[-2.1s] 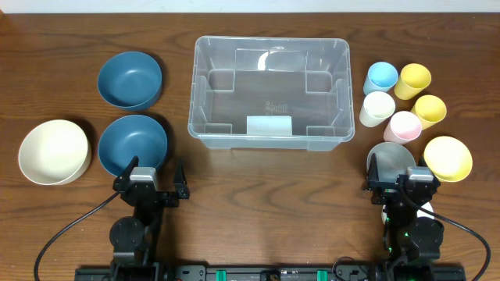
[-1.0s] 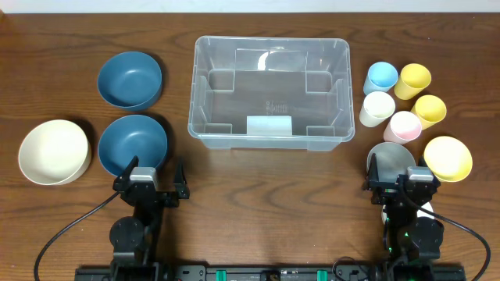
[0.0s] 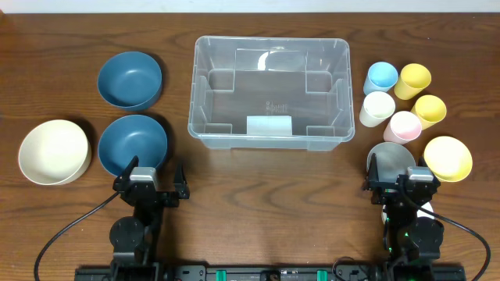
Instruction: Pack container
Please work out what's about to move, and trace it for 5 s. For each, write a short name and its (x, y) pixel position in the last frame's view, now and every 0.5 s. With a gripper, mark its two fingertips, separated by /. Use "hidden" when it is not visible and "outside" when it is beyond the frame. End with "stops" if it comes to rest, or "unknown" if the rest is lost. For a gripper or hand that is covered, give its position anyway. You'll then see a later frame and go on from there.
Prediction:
small white bowl: (408, 215) (408, 215) (408, 215) (408, 215) (408, 215) (408, 215) (407, 215) (403, 218) (396, 224) (402, 208) (417, 167)
robot's right gripper: (373, 155)/(417, 158) (373, 155)/(417, 158) (368, 156)/(413, 154) (364, 138)/(410, 129) (360, 178)/(399, 187) (399, 189)/(426, 227) (378, 193)/(402, 224) (374, 204)/(384, 215) (377, 209)/(378, 209) (381, 192)/(381, 192) (396, 162)/(396, 162)

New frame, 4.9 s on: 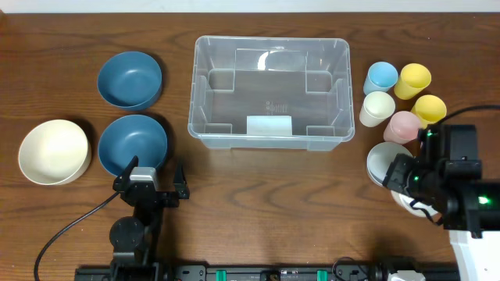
small white bowl: (420, 188) (405, 105) hidden (307, 72) (310, 72) hidden (308, 83) stops
robot's right gripper: (395, 174)/(395, 174) (357, 79)/(357, 79) (290, 68)/(290, 68) (284, 79)/(284, 79) (289, 80)/(289, 80) (285, 83)/(305, 75) (259, 83)/(291, 68) (368, 89)/(413, 100) (401, 137)/(437, 157) (389, 169)/(413, 193) (386, 181)/(397, 195)

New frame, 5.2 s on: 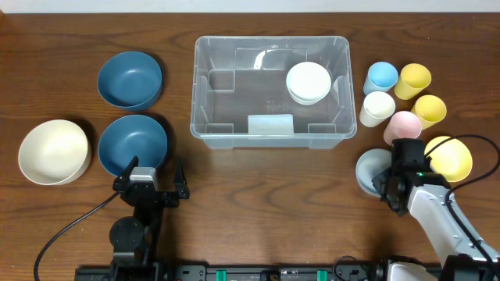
small grey bowl: (380, 172) (367, 172) (322, 158) (278, 138) (311, 68) (307, 74) (308, 80) stops
robot's right gripper: (389, 191)/(392, 194) (378, 190)/(378, 190) (323, 202)/(323, 202) (302, 128)/(302, 128) (347, 60)/(347, 60) (326, 75)/(326, 75) (319, 74)/(337, 76) (308, 71)/(336, 72) (400, 79)/(440, 97) (490, 139)/outside (454, 170)/(467, 198)

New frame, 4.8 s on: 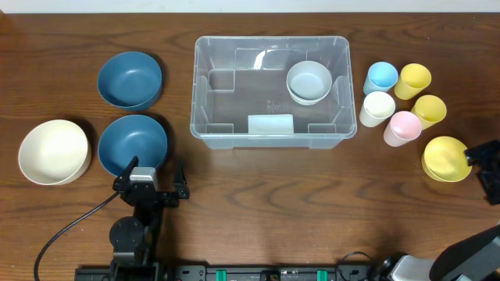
small yellow bowl: (447, 159) (442, 161) (438, 163) (405, 168) (352, 175) (326, 157) (318, 122) (315, 74) (315, 62) (310, 68) (303, 73)
robot's right gripper: (470, 165)/(485, 196) (444, 176)/(453, 198) (447, 184)/(448, 188) (433, 190)/(433, 190) (361, 188)/(361, 188) (341, 196)/(341, 196) (335, 176)/(335, 176) (346, 75)/(346, 75) (340, 68)/(340, 68) (326, 72)/(326, 72) (318, 72)/(329, 75)

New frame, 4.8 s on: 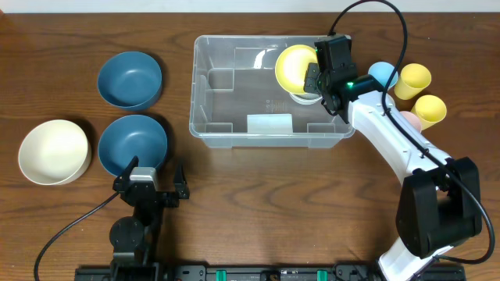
small yellow bowl: (300, 69) (308, 79) stops
pink cup: (402, 128) (402, 128) (402, 128) (402, 128) (402, 128) (400, 133) (397, 143) (396, 155) (384, 162) (358, 122) (327, 98)
robot's right gripper: (322, 73)/(322, 73) (319, 71)/(335, 75) (331, 74)/(362, 81) (414, 115)/(445, 135) (409, 128)/(429, 146) (409, 140)/(417, 147) (410, 147)/(410, 147) (410, 165)/(410, 165) (399, 171)/(399, 171) (374, 123)/(374, 123) (342, 91)/(342, 91)

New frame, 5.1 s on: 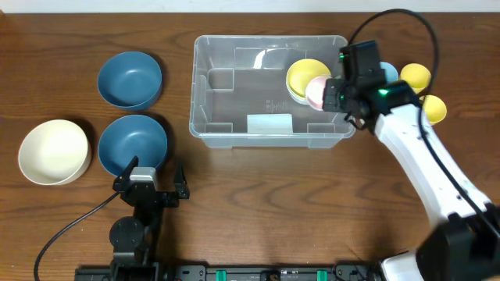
pink cup: (321, 93) (308, 108) stops
yellow cup: (427, 112) (427, 112) (427, 112) (427, 112) (427, 112) (427, 112) (427, 112) (425, 115) (414, 126) (389, 115) (346, 100)
robot's right gripper: (337, 94)/(337, 94) (322, 107)/(322, 107) (317, 113)/(317, 113) (303, 113)/(331, 114) (305, 84)/(345, 85) (409, 73)/(446, 96) (425, 102)/(453, 128) (430, 123)/(442, 137) (429, 136)/(429, 136) (409, 128)/(409, 128) (351, 96)/(351, 96)

